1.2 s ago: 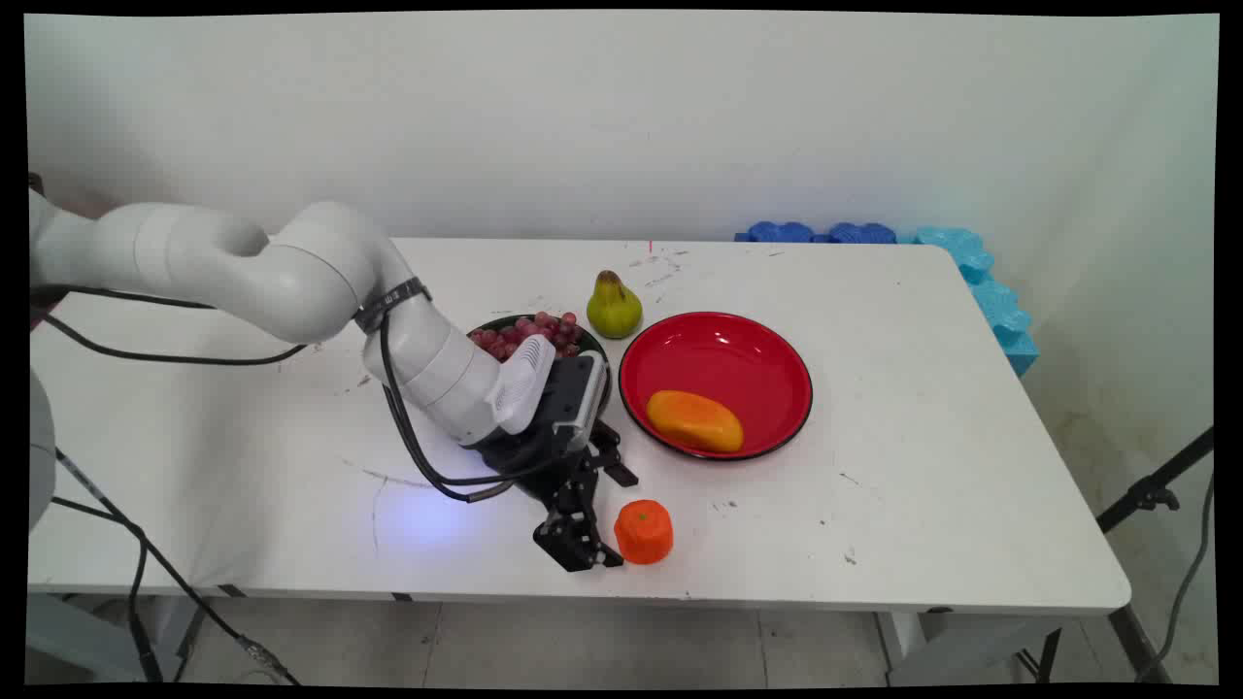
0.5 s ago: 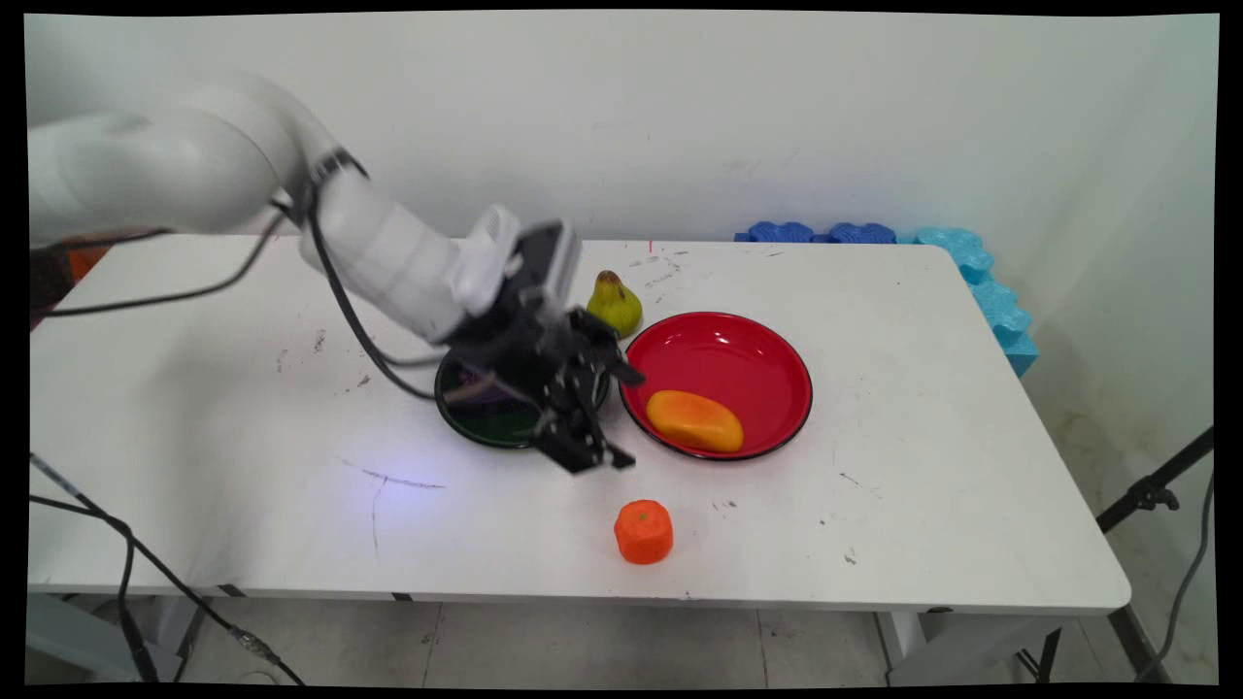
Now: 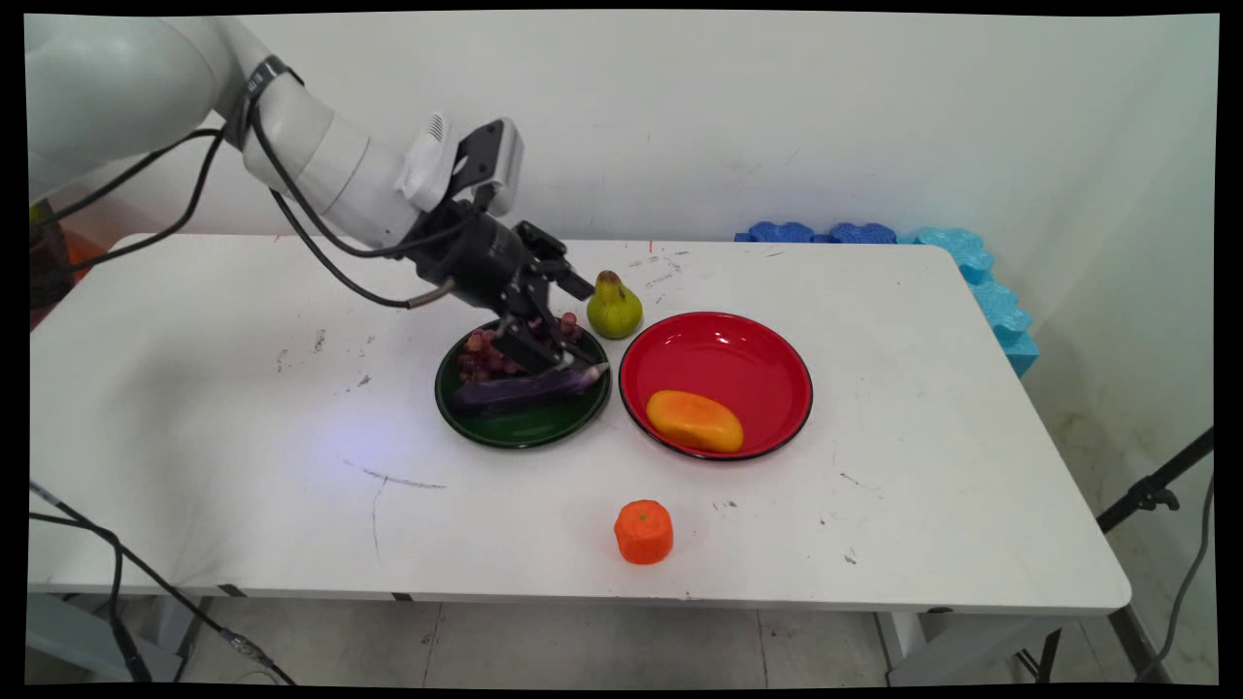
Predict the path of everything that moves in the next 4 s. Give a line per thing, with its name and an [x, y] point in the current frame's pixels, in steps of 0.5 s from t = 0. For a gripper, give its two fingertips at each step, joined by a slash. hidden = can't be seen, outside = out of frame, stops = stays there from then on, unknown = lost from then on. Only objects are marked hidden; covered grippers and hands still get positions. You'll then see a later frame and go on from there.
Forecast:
purple eggplant: [526, 388] [526, 388] [526, 388] [526, 388] [528, 396] [537, 389] [560, 362] [583, 376] [600, 431]
black robot gripper: [561, 363]/[590, 293] [525, 365]/[545, 305] [514, 399]/[531, 339] [508, 423]/[522, 363] [507, 424]/[516, 379] [514, 410]/[520, 376] [531, 388]/[538, 351] [550, 403]/[557, 366] [587, 460]/[587, 421]

